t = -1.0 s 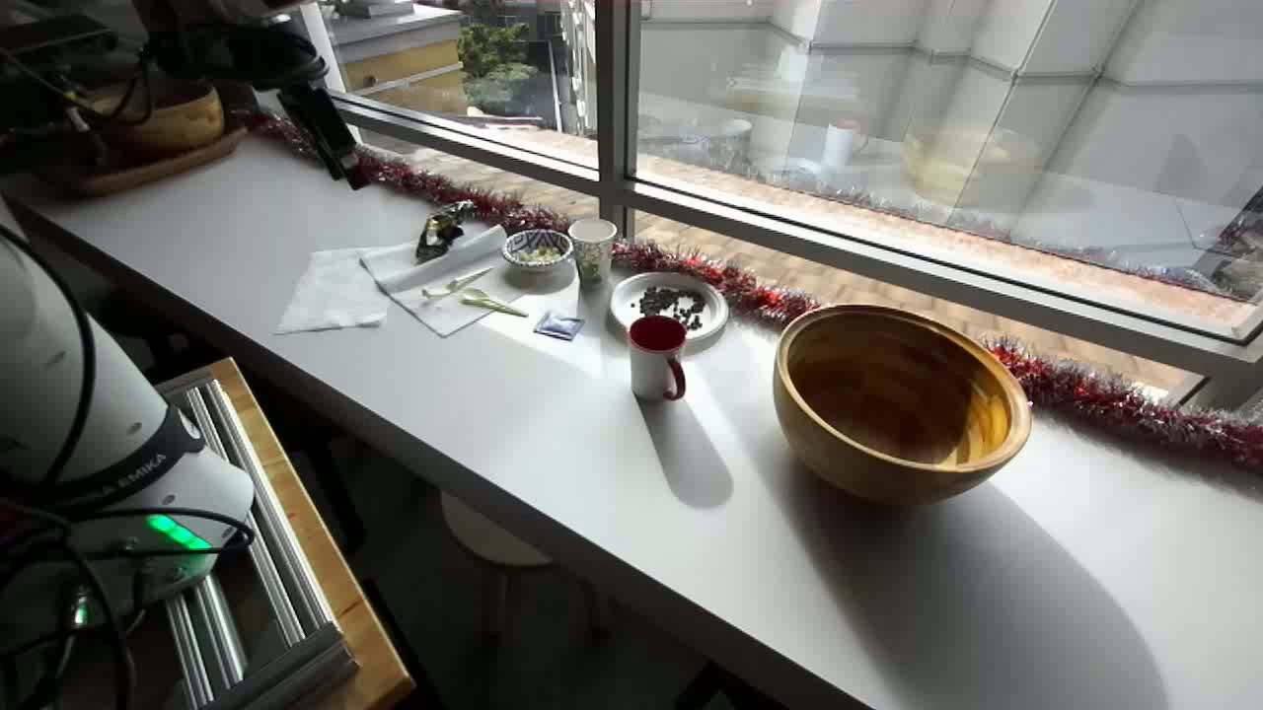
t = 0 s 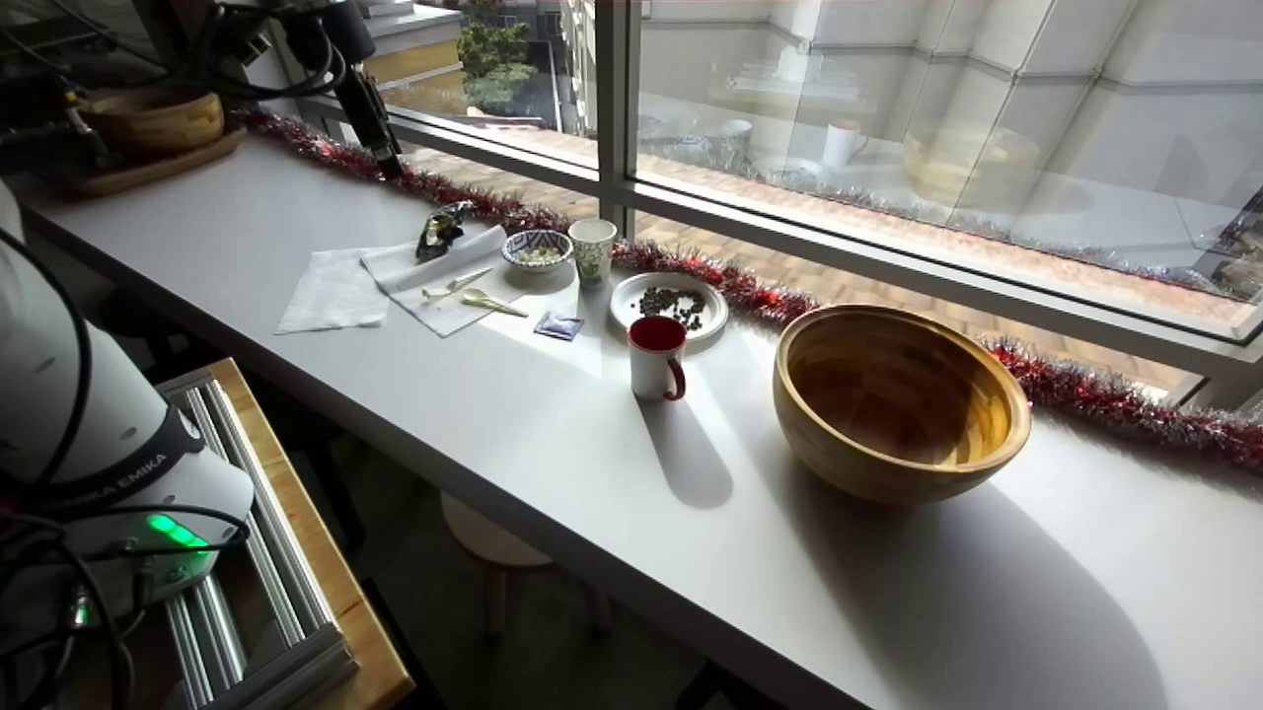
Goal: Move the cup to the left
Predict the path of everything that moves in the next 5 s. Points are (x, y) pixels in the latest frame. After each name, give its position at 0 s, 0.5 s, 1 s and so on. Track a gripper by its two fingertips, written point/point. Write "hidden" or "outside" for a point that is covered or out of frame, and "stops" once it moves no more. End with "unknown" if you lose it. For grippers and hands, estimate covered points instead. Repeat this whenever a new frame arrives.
gripper: (399, 176)/(397, 155) (488, 178)/(502, 144) (563, 208)/(594, 173) (620, 264)/(667, 234) (628, 270)/(676, 242) (637, 276)/(688, 254) (659, 305)/(709, 288) (665, 321)/(713, 311) (672, 329)/(705, 325) (680, 334)/(691, 333) (684, 332)/(688, 332)

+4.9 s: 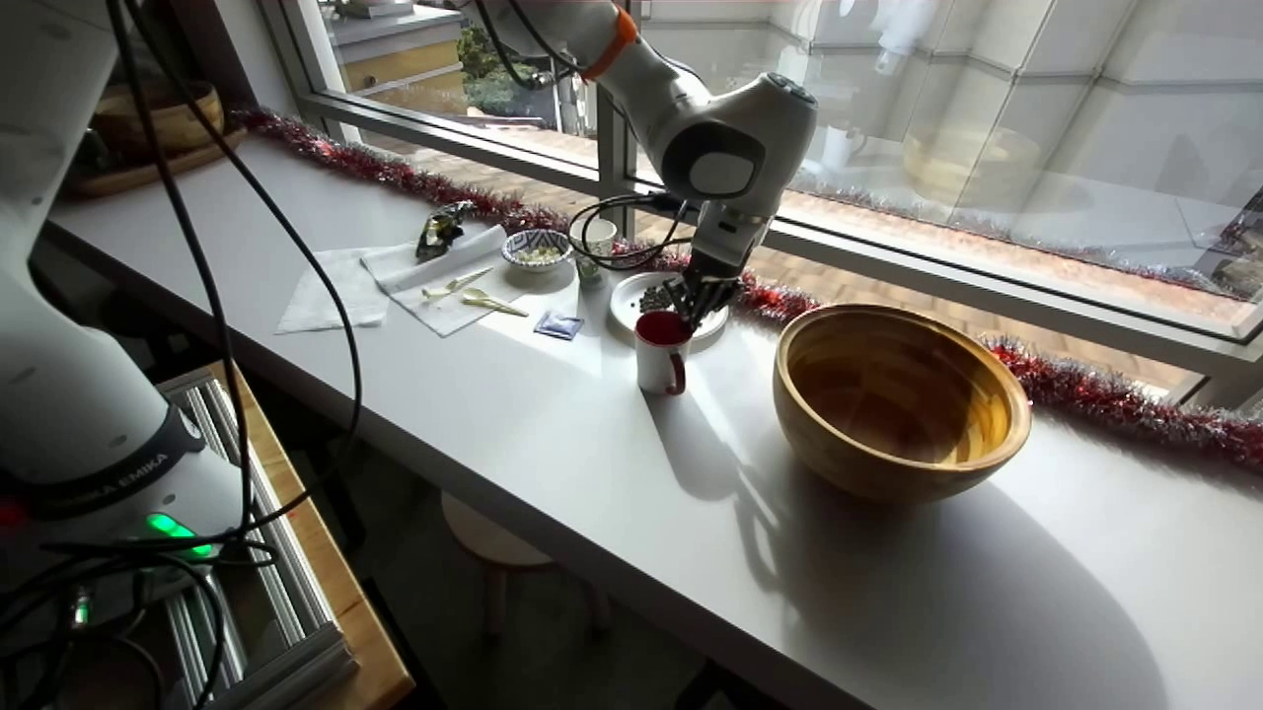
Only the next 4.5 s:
white mug with red interior and handle: (661, 353) (654, 351) (615, 324) (584, 303) (575, 296) (570, 295) stops
gripper: (684, 333)/(689, 332) (677, 328)/(681, 328) (633, 300)/(637, 299) (600, 279)/(603, 278) (588, 270)/(592, 269) (587, 272)/(590, 271) (586, 280)/(589, 279) (584, 280)/(591, 278) (581, 271)/(609, 261) (553, 251)/(582, 228)

